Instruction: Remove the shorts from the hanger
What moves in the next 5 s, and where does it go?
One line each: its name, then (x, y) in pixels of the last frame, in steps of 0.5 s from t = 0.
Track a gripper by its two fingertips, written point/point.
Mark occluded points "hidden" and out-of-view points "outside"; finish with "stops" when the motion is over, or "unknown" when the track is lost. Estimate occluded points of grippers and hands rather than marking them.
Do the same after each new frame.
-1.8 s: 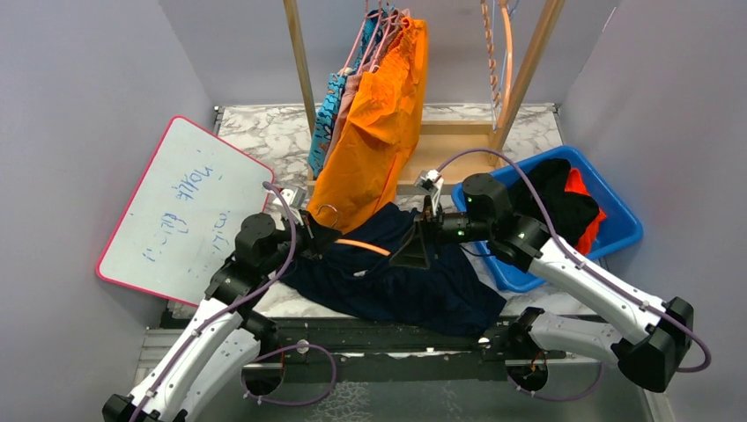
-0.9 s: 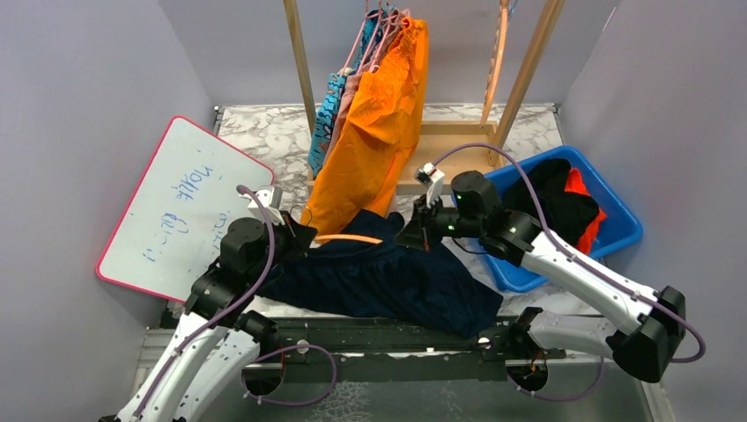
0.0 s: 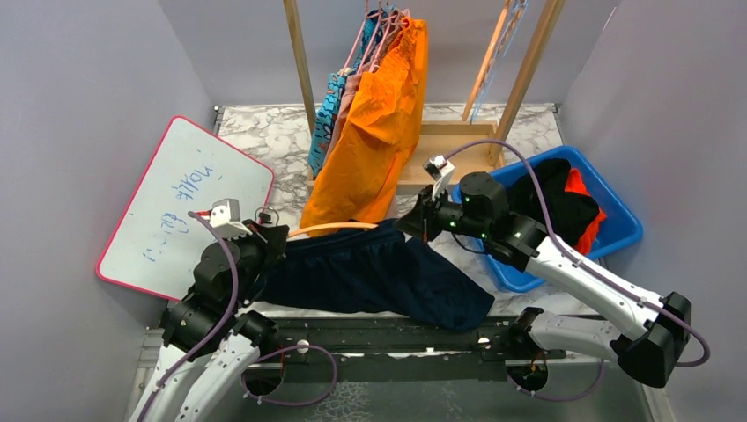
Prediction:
orange hanger: (303, 246) (303, 245) (302, 245) (306, 232) (327, 234) (337, 244) (343, 252) (349, 261) (351, 262) (355, 262) (385, 257)
robot's left gripper: (283, 225)/(283, 225) (273, 214)/(273, 214) (281, 223)/(281, 222) (269, 213)/(269, 213) (297, 209)/(297, 209) (309, 215)/(309, 215) (316, 221)/(316, 221) (334, 228)/(334, 228) (337, 230)/(338, 230) (331, 227)/(341, 231) (326, 226)/(350, 242)
robot's right gripper: (397, 221)/(397, 221) (390, 220)/(390, 220) (399, 229)/(399, 229) (410, 238)/(411, 238) (390, 230)/(390, 230) (402, 244)/(421, 240) (422, 224)/(449, 225) (391, 250)/(400, 235) (386, 268)/(388, 262) (388, 268)/(388, 267) (413, 270)/(413, 269)

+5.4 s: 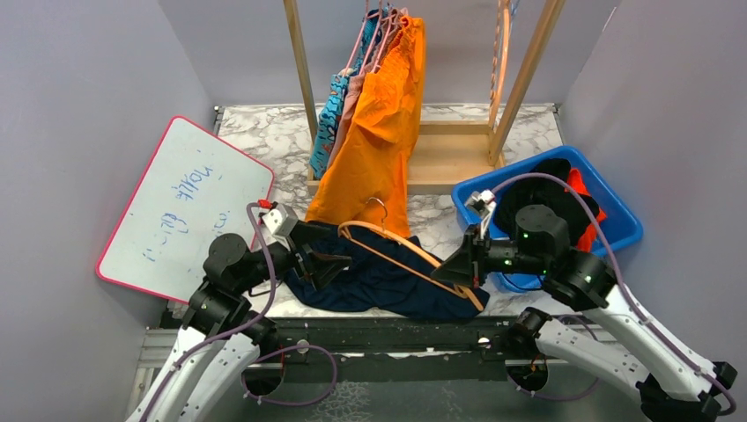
orange hanger: (407, 253) (442, 226) (467, 194) (458, 137) (449, 79) (461, 51) (457, 42) (460, 41) stops
robot's left gripper: (331, 230)/(351, 257) (310, 221)/(338, 237) (309, 223)/(339, 237) (307, 223)/(337, 237) (307, 224)/(337, 237) (308, 225)/(338, 237) (306, 224)/(337, 236) (306, 224)/(337, 236) (306, 224)/(337, 236) (294, 223)/(327, 229) (266, 226)/(301, 221)
robot's right gripper: (433, 272)/(434, 271) (479, 260)/(480, 259) (471, 222)/(472, 222) (447, 162)/(448, 162) (434, 102)/(435, 102) (452, 66)/(453, 66) (446, 67)/(448, 68) (444, 71)/(463, 75) (445, 123)/(466, 113) (390, 255)/(396, 238) (353, 272)/(367, 246)

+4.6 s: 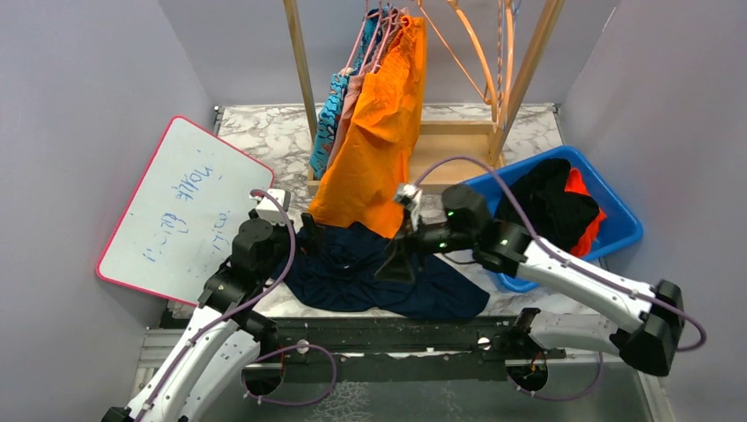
navy shorts: (379, 274) (379, 274) (379, 274) (378, 273) (379, 264) (400, 271) (413, 279) (410, 283) (410, 283) (410, 279) (410, 273)
orange hanger: (465, 45) (463, 45) (462, 47) (459, 47) (458, 47) (455, 47) (454, 47) (452, 47) stops
robot's left gripper: (289, 224)/(323, 228) (262, 226)/(298, 220) stops
robot's right gripper: (376, 272)/(383, 252) (348, 270)/(363, 243) (346, 275)/(361, 251) (354, 270)/(354, 269) (363, 237)/(363, 236) (399, 233)/(400, 232) (427, 258)/(431, 256) (399, 287)/(421, 276) (400, 285)/(433, 278) (389, 284)/(413, 281) (394, 274)/(405, 273)

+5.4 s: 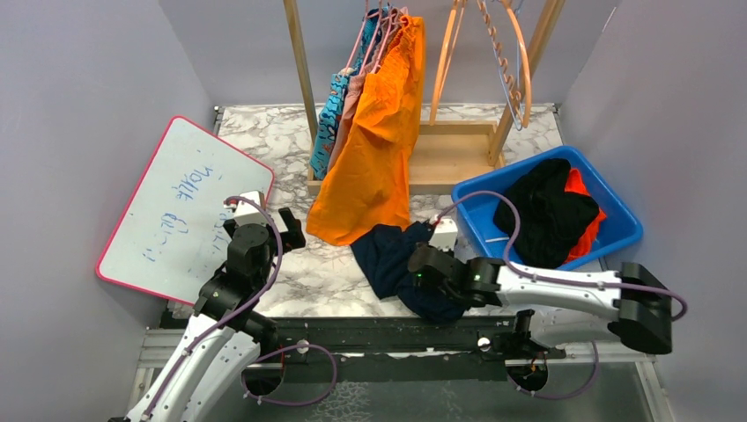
navy shorts: (410, 269) (436, 250) (467, 214) (492, 198) (516, 192) (524, 201) (520, 216) (511, 231) stops
robot's right gripper: (415, 267)/(426, 266) (433, 249)/(443, 248) (458, 208)/(471, 208) (475, 180)/(490, 180) (513, 182)/(526, 186) (529, 185)/(543, 189) (520, 210)/(532, 214) (491, 215)/(509, 221) (496, 192)/(521, 202) (497, 198)/(508, 202) (487, 201)/(506, 206)

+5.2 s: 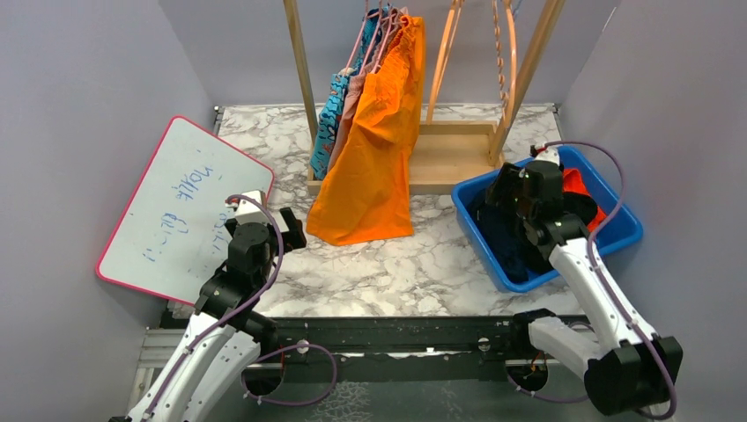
pink hanger: (363, 38) (363, 38) (363, 38) (363, 38) (363, 38) (363, 38) (364, 36) (364, 35) (363, 33) (354, 28) (339, 31)
robot's left gripper: (263, 227)/(299, 221) (264, 227)/(299, 221) (279, 207)/(316, 208) (284, 138)/(322, 143) (302, 101)/(334, 111) (326, 97)/(337, 101) (338, 99)/(342, 100) (347, 98)/(349, 99) (344, 94)/(345, 95) (337, 87)/(338, 87) (321, 88)/(322, 88)
robot's right gripper: (489, 189)/(511, 195) (445, 203)/(459, 205) (411, 234)/(422, 231) (417, 246)/(429, 243) (417, 249)/(429, 245) (418, 251)/(430, 249) (418, 252)/(431, 250) (419, 253)/(432, 252) stops

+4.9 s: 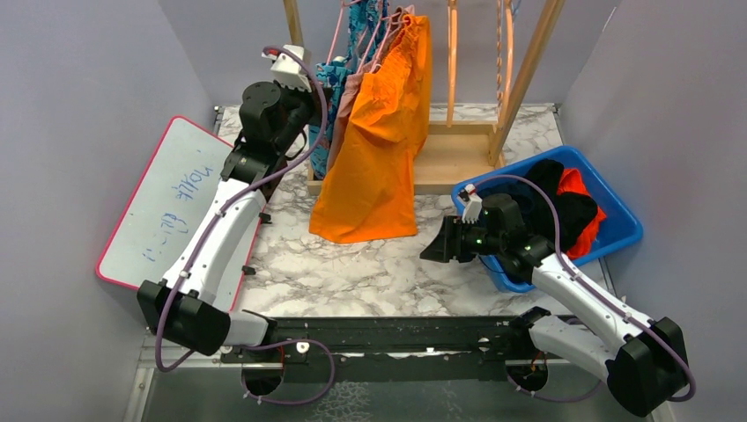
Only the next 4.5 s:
orange hanger: (452, 47) (448, 57) (442, 62) (448, 59) (442, 59) (442, 58) (447, 54) (444, 49) (438, 50) (439, 58)
blue patterned shorts: (342, 86) (323, 111) (316, 121) (327, 115) (333, 107) (335, 103) (332, 98) (330, 94) (315, 103) (300, 130)
pink hanger: (345, 26) (314, 53) (299, 65) (320, 58) (341, 44) (343, 40) (343, 31) (338, 31) (306, 46) (291, 59)
orange shorts: (377, 139) (376, 154) (375, 162) (375, 162) (374, 159) (373, 158) (369, 144) (364, 137) stops
dusty pink shorts: (360, 101) (359, 114) (360, 121) (358, 119) (357, 116) (356, 114) (355, 109) (350, 102) (347, 104) (347, 113)
wooden clothes rack: (414, 93) (409, 103) (406, 108) (406, 108) (406, 107) (406, 106) (405, 102) stops
robot's left gripper: (326, 87)/(328, 87) (302, 112)/(303, 112) (287, 131)/(289, 131) (302, 121)/(303, 121) (316, 96)/(318, 97) (313, 99)/(314, 99) (314, 87)/(316, 88) (317, 88)/(319, 88) (290, 98)/(291, 98) (266, 118)/(267, 118)
robot's right gripper: (422, 255)/(436, 254) (422, 255)/(436, 255) (421, 255)/(435, 256) (419, 256)/(433, 257) (404, 257)/(418, 258) (377, 228)/(395, 226) (361, 202)/(378, 203) (351, 194)/(367, 196) stops

